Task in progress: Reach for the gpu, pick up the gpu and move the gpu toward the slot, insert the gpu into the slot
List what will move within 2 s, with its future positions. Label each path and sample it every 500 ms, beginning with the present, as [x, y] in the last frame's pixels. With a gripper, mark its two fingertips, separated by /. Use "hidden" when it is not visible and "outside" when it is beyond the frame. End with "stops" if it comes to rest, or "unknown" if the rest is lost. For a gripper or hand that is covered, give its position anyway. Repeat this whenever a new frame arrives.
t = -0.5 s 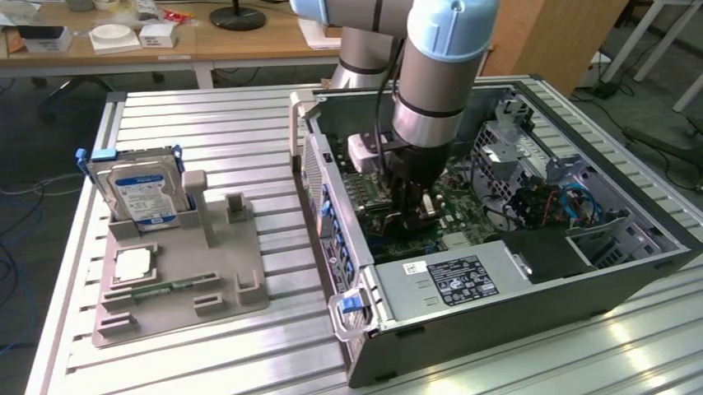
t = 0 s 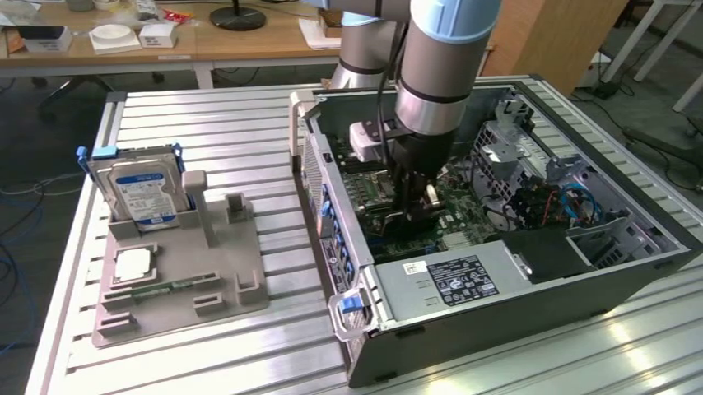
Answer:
gripper: [398, 212]/[406, 227] [401, 205]/[409, 220] [402, 204]/[410, 218] [405, 209]/[407, 213] [406, 211]/[406, 211]

